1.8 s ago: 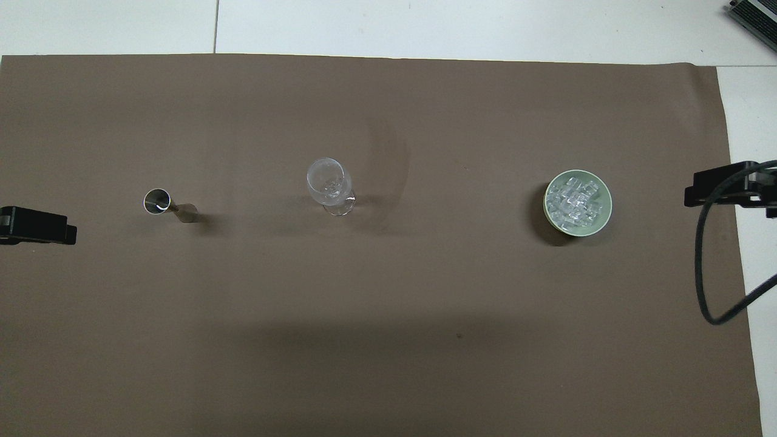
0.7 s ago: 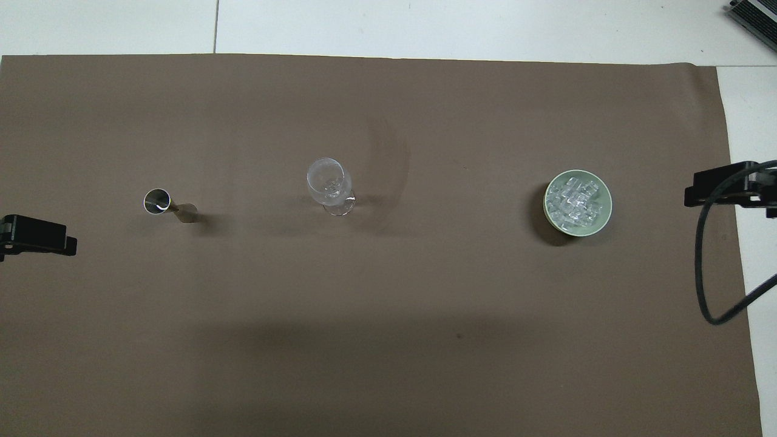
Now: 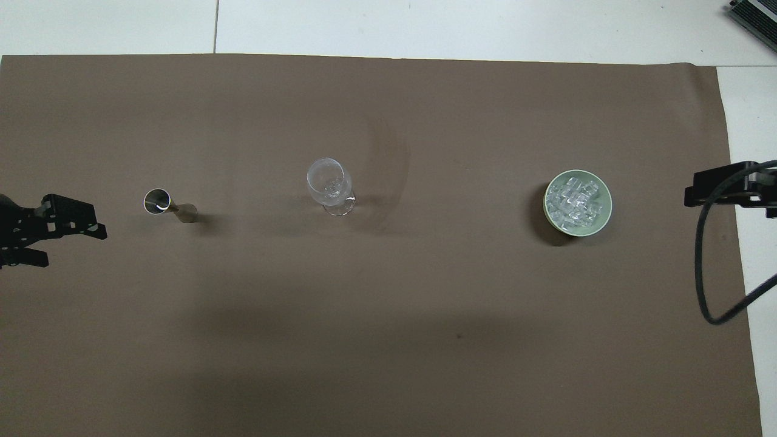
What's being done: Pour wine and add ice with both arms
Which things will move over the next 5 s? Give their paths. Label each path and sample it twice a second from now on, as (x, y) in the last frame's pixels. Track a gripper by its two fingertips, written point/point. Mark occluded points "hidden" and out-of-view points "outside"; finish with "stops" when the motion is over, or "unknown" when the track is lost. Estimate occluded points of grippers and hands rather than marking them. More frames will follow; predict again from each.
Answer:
robot's left gripper: (111, 217)/(67, 257) (102, 192)/(82, 244) (112, 185)/(105, 235) (112, 176)/(116, 222) (133, 180)/(138, 222) (147, 179)/(150, 222) (166, 182)/(166, 226) (173, 188)/(174, 222) (177, 195)/(177, 215) (178, 200)/(178, 210) (178, 198)/(178, 208)

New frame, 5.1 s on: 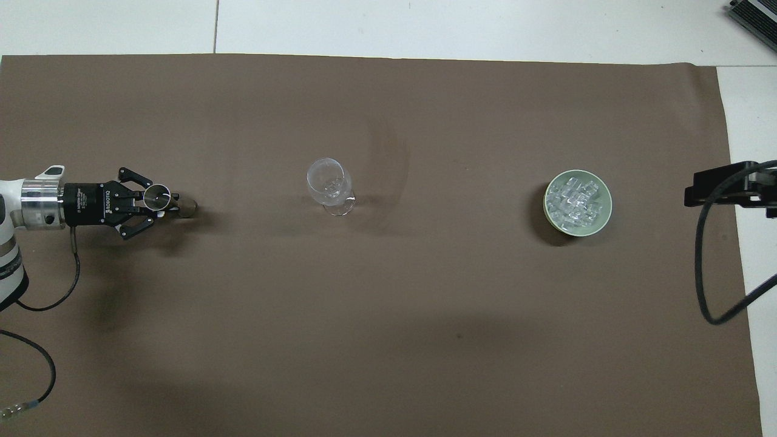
steel jigger: (169, 203) (172, 184) (186, 171) (222, 159) (260, 155) (276, 156) (286, 161) (294, 166) (299, 168) stops
robot's left gripper: (177, 197)/(178, 207) (181, 180)/(181, 191) (188, 169)/(189, 180) (226, 156)/(226, 168) (258, 149)/(258, 161) (275, 154)/(275, 167) (284, 157)/(283, 169) (293, 160)/(291, 172) (293, 157)/(290, 169) (293, 153)/(289, 165) (295, 150)/(291, 161)

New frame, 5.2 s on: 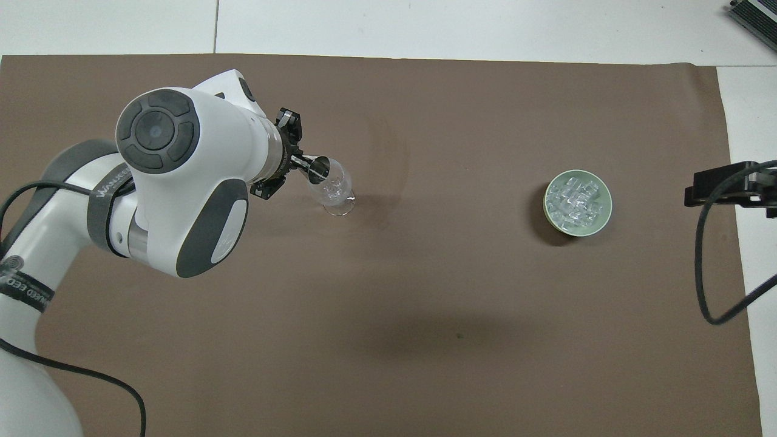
steel jigger: (305, 164) (304, 163) (304, 162) (303, 160) (308, 158) (316, 159) (317, 158) (320, 160) (321, 160) (315, 159) (305, 157)
robot's left gripper: (294, 148)/(290, 159) (296, 148)/(291, 159) (292, 144)/(287, 155) (291, 141)/(285, 152) stops

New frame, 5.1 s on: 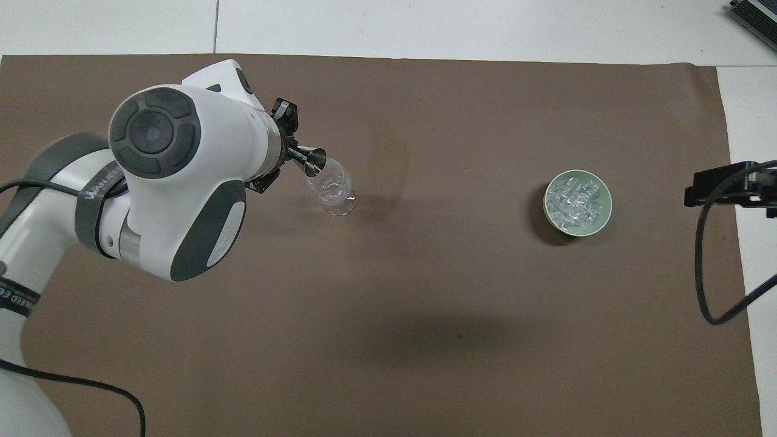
steel jigger: (302, 157) (246, 138) (221, 132) (197, 150) (170, 169) (163, 176) (162, 181) (165, 188) (168, 192) stops
robot's left gripper: (290, 139)/(285, 151) (245, 134)/(245, 147) (212, 131)/(215, 143) (198, 149)/(201, 159) (178, 166)/(180, 176) (167, 177)/(170, 185) (170, 182)/(173, 192) (172, 186)/(175, 195) (174, 188)/(176, 198) (174, 188)/(177, 199) (163, 179)/(173, 216)
robot's right gripper: (769, 207)/(691, 197) (769, 207)/(691, 197) (769, 207)/(691, 197) (769, 207)/(691, 197) (769, 207)/(691, 197) (769, 208)/(692, 197) (773, 195)/(695, 184) (770, 166)/(693, 155) outside/(703, 153) (737, 175)/(667, 170) (665, 182)/(609, 179)

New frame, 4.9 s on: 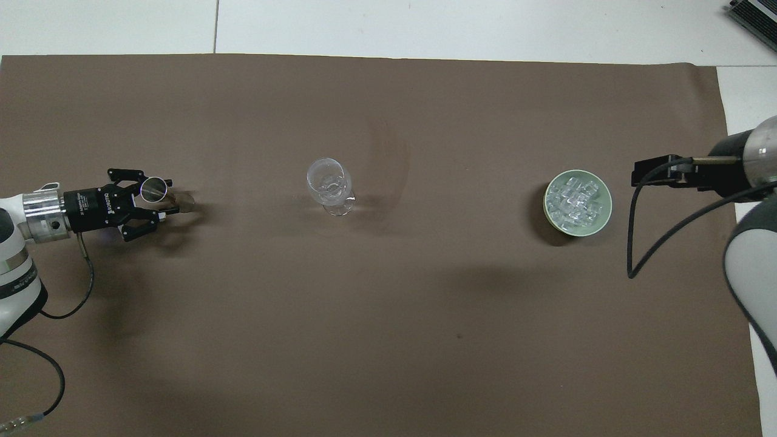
clear ice cube: (572, 202) (572, 202) (572, 202) (572, 202) (571, 202) (570, 202) (578, 196) (609, 181) (684, 164) (657, 160) (582, 153)
robot's left gripper: (166, 179)/(175, 211) (139, 186)/(146, 227) (98, 172)/(96, 216) (66, 143)/(52, 189) (64, 137)/(27, 169) (61, 149)/(3, 160) (70, 175)/(3, 179) (79, 193)/(9, 194) (72, 213)/(0, 213) (61, 223)/outside (62, 225)/outside
robot's right gripper: (679, 181)/(620, 178) (620, 186)/(574, 185) (605, 191)/(564, 191) (595, 191)/(556, 190) (586, 195)/(559, 195) (577, 196)/(566, 196) (588, 188)/(576, 188) (625, 160)/(610, 160) (695, 151)/(677, 150) (660, 149)/(642, 146) (543, 148)/(526, 142)

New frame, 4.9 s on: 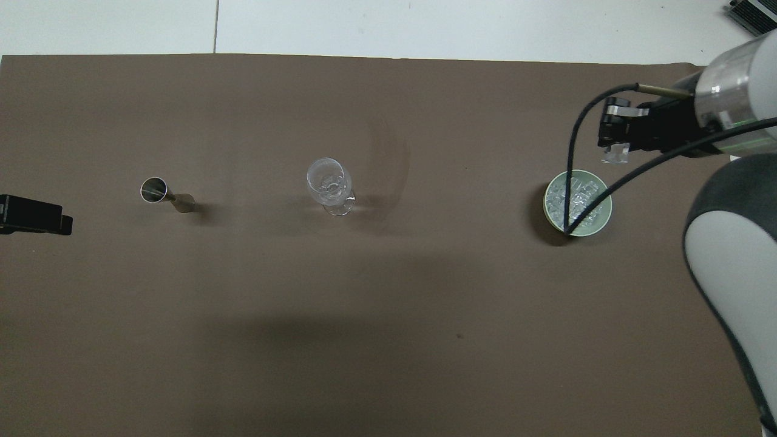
clear ice cube: (616, 153) (456, 155) (410, 148) (343, 153) (327, 156) (326, 166) hidden hidden hidden hidden hidden
robot's right gripper: (560, 146)/(542, 141) (462, 147)/(445, 139) (374, 132)/(359, 124) (339, 144)/(324, 137) (336, 147)/(322, 141) (336, 155)/(322, 149) (324, 165)/(310, 160) (325, 165)/(311, 160) (326, 167)/(310, 161) (330, 168)/(307, 160) (344, 160)/(307, 146)

